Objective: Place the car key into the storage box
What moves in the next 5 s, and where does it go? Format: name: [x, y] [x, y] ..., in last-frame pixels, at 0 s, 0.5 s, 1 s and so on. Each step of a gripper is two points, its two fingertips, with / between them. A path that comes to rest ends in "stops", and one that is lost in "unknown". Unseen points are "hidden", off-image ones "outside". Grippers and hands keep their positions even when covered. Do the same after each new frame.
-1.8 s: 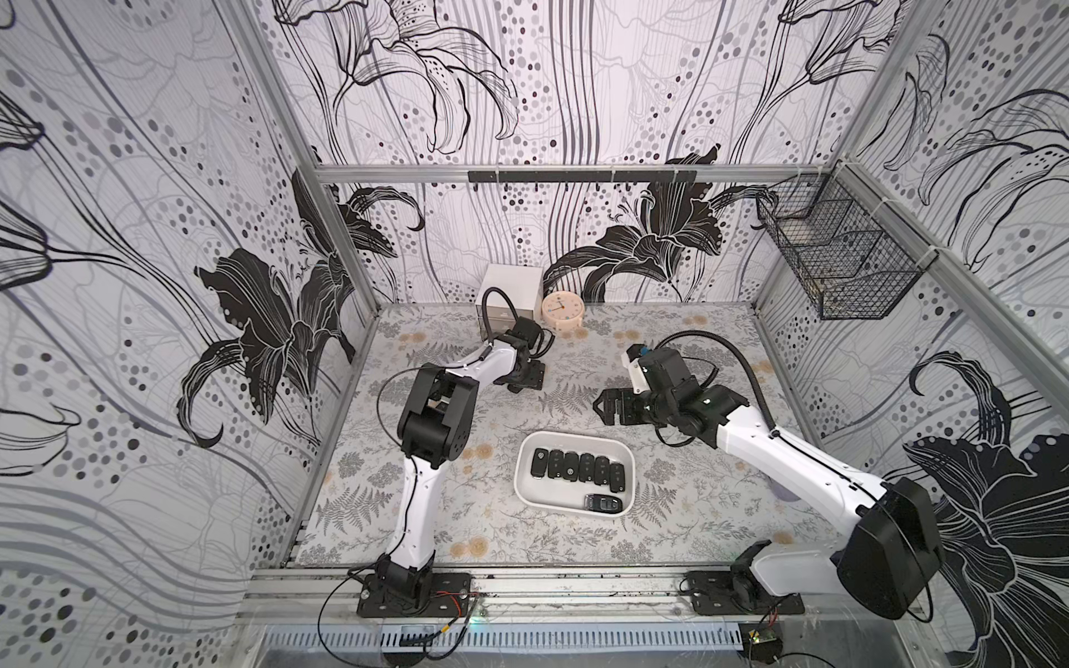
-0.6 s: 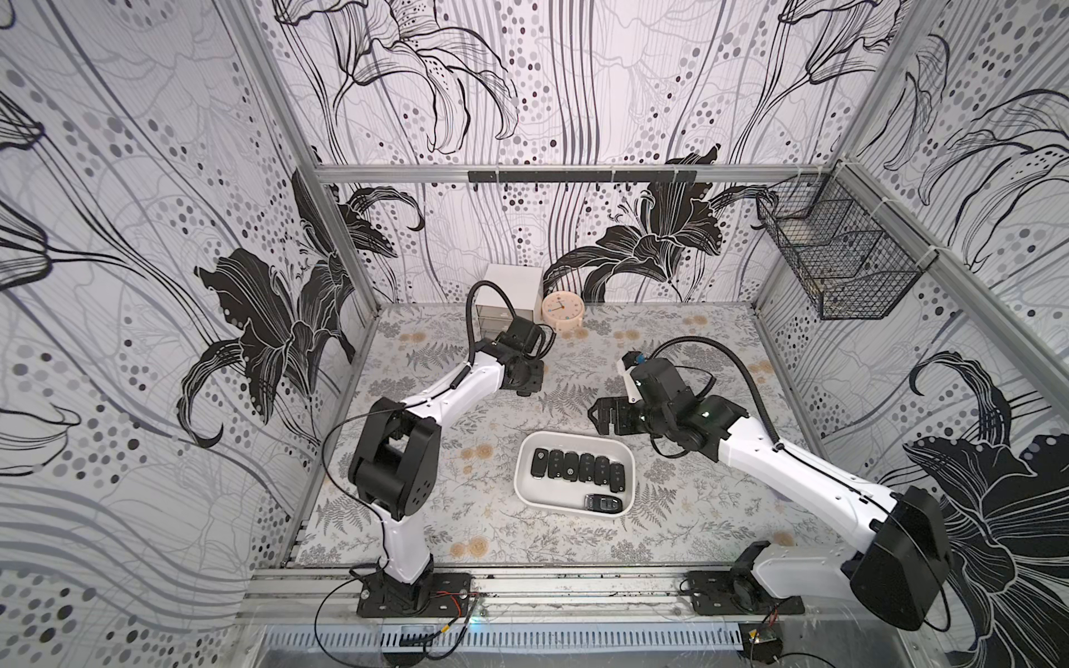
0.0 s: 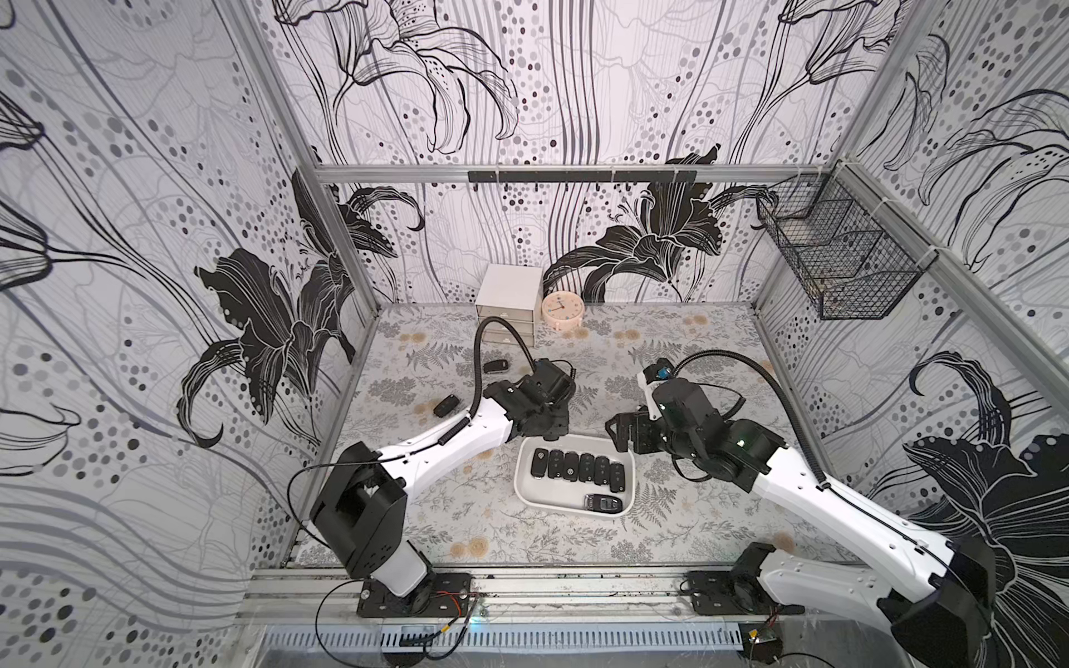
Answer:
left gripper: [546, 439]/[558, 438] [558, 473]/[569, 476] [565, 501]/[575, 508] [555, 506]/[565, 514] [554, 506]/[565, 514] [559, 498]/[575, 507] [579, 460]/[606, 463] [544, 424]/[570, 410] [533, 412]/[560, 399] [537, 405]/[562, 395] [539, 401]/[564, 391]
right gripper: [608, 424]/[618, 449] [627, 453]/[642, 480] [641, 476]/[662, 505] [640, 478]/[665, 510] [640, 479]/[665, 511] [639, 478]/[663, 509] [638, 469]/[655, 498] [633, 431]/[633, 458] [625, 406]/[617, 432] [628, 392]/[619, 414] [624, 392]/[636, 414]

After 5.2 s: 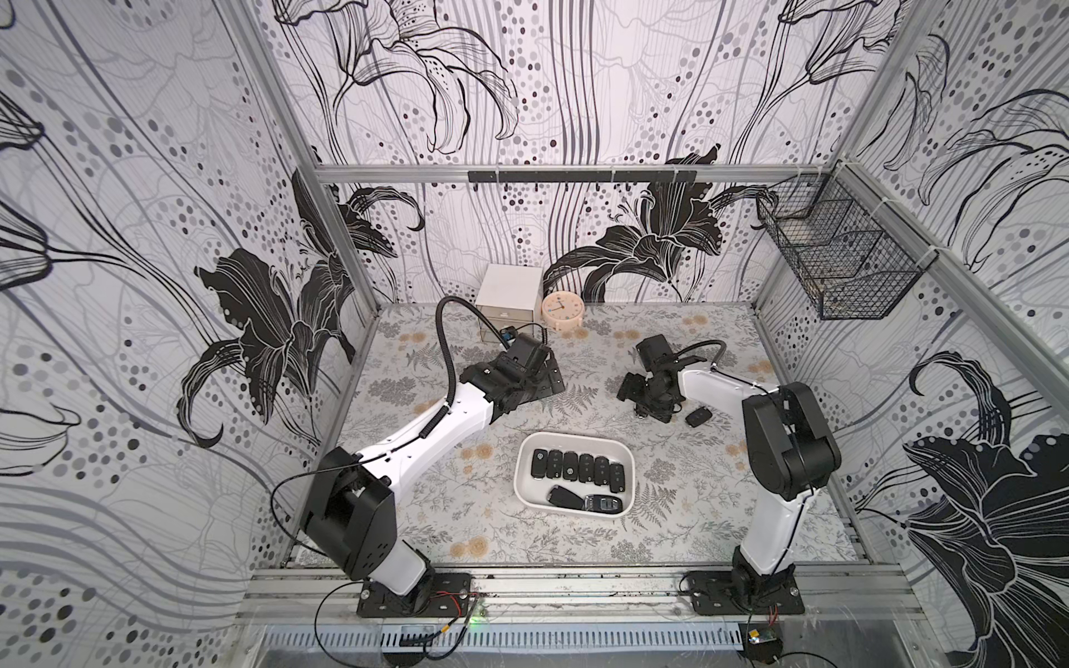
left gripper: [540, 399]/[565, 389] [543, 396]/[568, 386] [550, 394]/[573, 386] [550, 399]/[570, 390] [550, 404]/[568, 394] [548, 406]/[566, 396] [548, 406]/[566, 396] [539, 414]/[556, 402] [530, 421]/[545, 408] [521, 429]/[535, 414] [503, 446]/[516, 431]
right gripper: [621, 394]/[645, 416] [628, 402]/[650, 419] [633, 411]/[653, 412] [632, 412]/[651, 415] [631, 412]/[650, 417] [630, 412]/[648, 416] [631, 411]/[646, 412] [607, 426]/[622, 429] [584, 442]/[597, 445] [560, 458]/[573, 461] [533, 476]/[546, 479]

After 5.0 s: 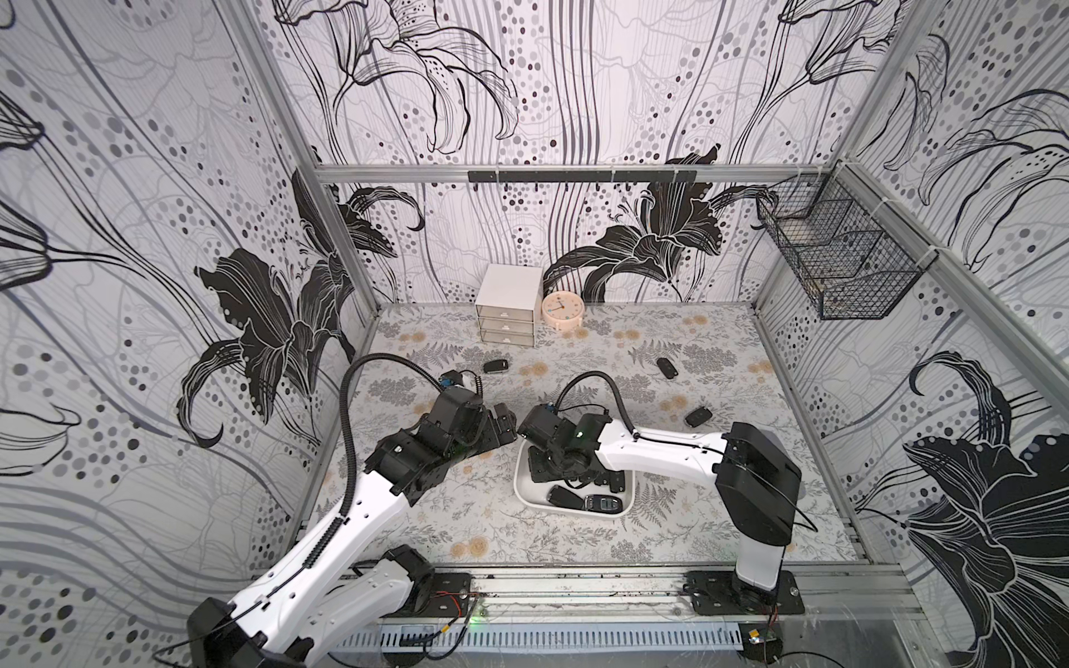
left gripper: [503, 446]/[516, 431] [483, 451]/[496, 436] [476, 451]/[489, 436] [480, 447]/[496, 432] [495, 434]/[514, 421] [526, 413]/[546, 402] [554, 396]/[572, 384] [564, 392]/[580, 379] [569, 390]/[584, 377] [568, 392]/[583, 378] [562, 398]/[577, 385]
right gripper: [533, 476]/[546, 479] [524, 491]/[538, 493] [523, 494]/[538, 496] [524, 482]/[545, 487] [550, 439]/[574, 448] [616, 417]/[641, 429] [656, 407]/[686, 427] [668, 406]/[695, 426] [677, 407]/[698, 425] [681, 407]/[695, 422] [660, 411]/[673, 423]

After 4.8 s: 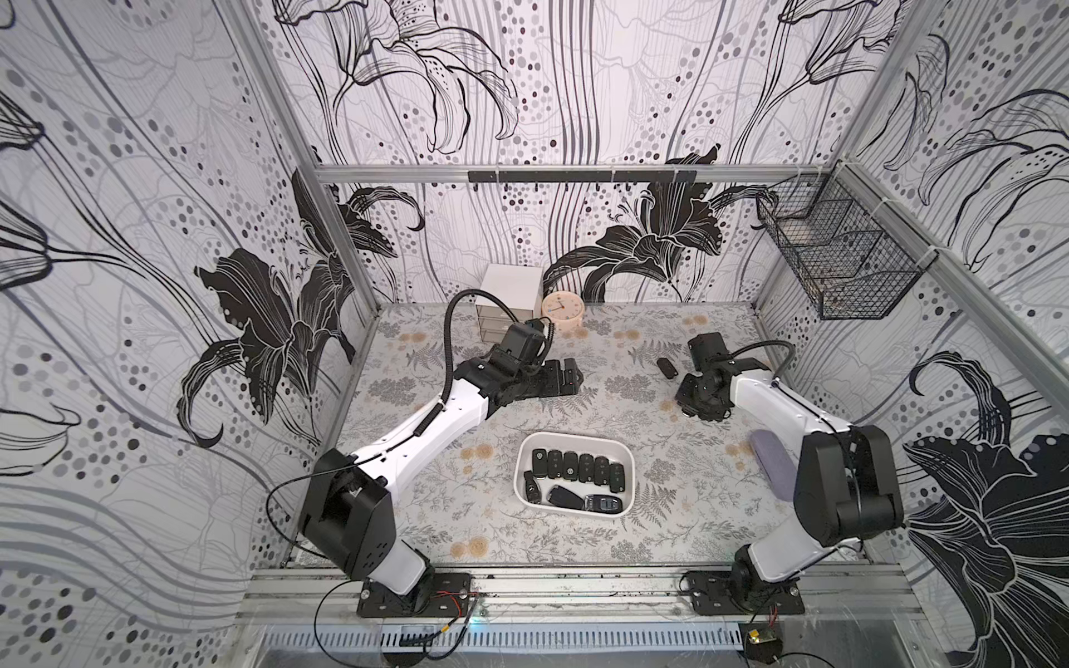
left gripper: [566, 396]/[581, 382] [555, 402]/[570, 389] [546, 409]/[560, 394] [538, 416]/[551, 398] [531, 417]/[545, 402] [517, 414]/[532, 401] [475, 401]/[494, 387] [448, 392]/[468, 376] [441, 404]/[468, 385] [435, 416]/[469, 395] [438, 419]/[468, 404]
right gripper: [680, 404]/[693, 417] [630, 423]/[643, 431] [616, 448]/[630, 453] [602, 473]/[617, 475] [594, 468]/[615, 473] [585, 451]/[607, 461] [570, 413]/[577, 438] [561, 401]/[573, 423] [562, 407]/[574, 427] [563, 413]/[576, 432] [564, 418]/[577, 436]

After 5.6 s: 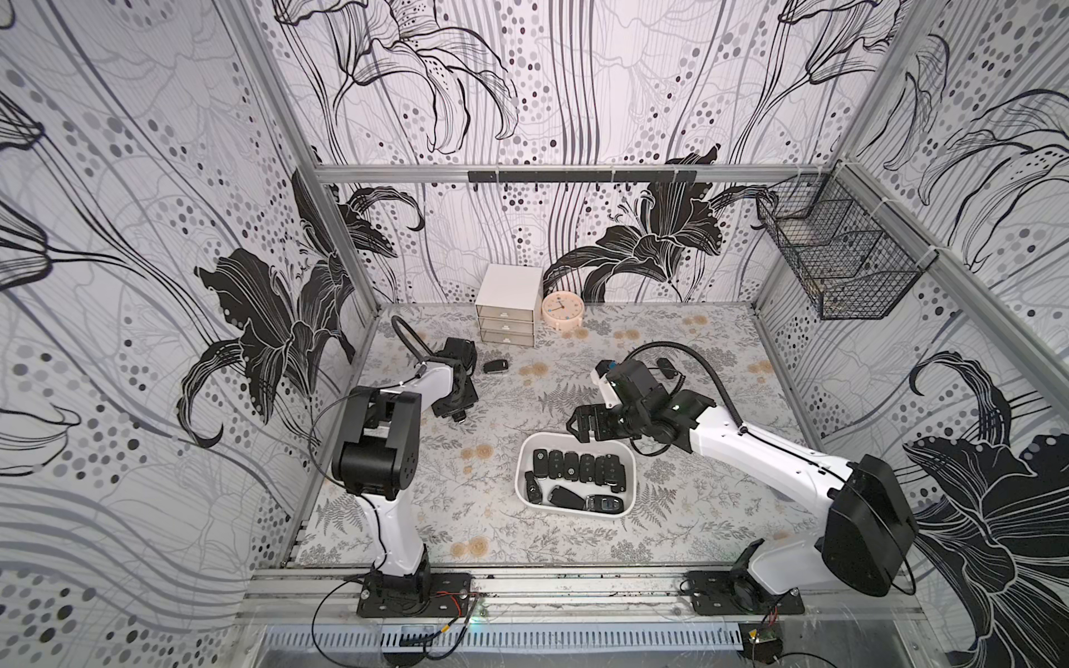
black car key fob: [454, 407] hidden hidden hidden hidden hidden hidden hidden hidden [591, 468] [591, 468]
left gripper: [449, 416]/[464, 414] [493, 413]/[506, 410] [547, 436]/[561, 433] [581, 459]/[595, 459] [583, 465]/[597, 465] [585, 471]/[598, 471] [584, 473]/[600, 473] [580, 468]/[602, 467] [572, 447]/[597, 440] [558, 425]/[585, 415] [533, 408]/[558, 396]
right gripper: [566, 423]/[580, 441] [579, 431]/[595, 452] [603, 448]/[622, 471] [625, 460]/[645, 487] [626, 465]/[646, 492] [626, 469]/[646, 496] [626, 469]/[646, 496] [626, 464]/[645, 491] [626, 438]/[639, 465] [628, 402]/[634, 428] [637, 351]/[634, 374]

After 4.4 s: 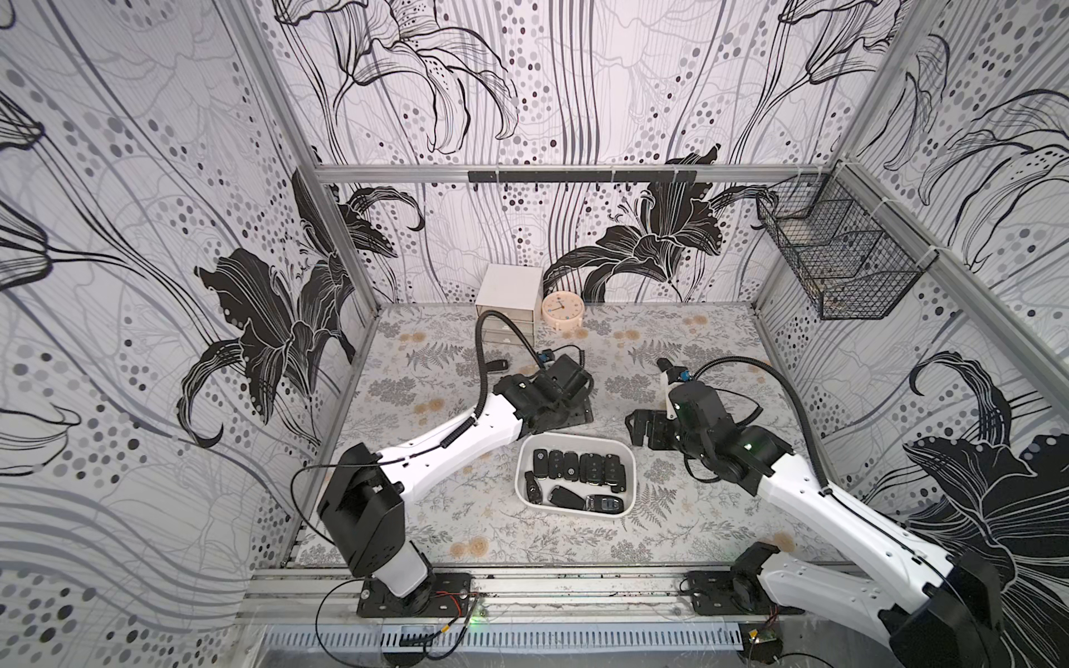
left gripper: [566, 431]/[593, 421] [536, 410]/[562, 399] [528, 402]/[551, 390] [521, 396]/[543, 382] [521, 396]/[543, 382] [518, 402]/[540, 389] [519, 405]/[538, 391] [516, 410]/[533, 396] [511, 417]/[526, 402] stops
right gripper: [626, 419]/[635, 446] [634, 353]/[630, 379] [643, 356]/[651, 376] [652, 363]/[671, 377] [656, 367]/[670, 376] [655, 366]/[668, 374] [637, 371]/[650, 380] [603, 403]/[616, 410] [567, 449]/[580, 454] [554, 469]/[567, 472] [553, 469]/[566, 473]

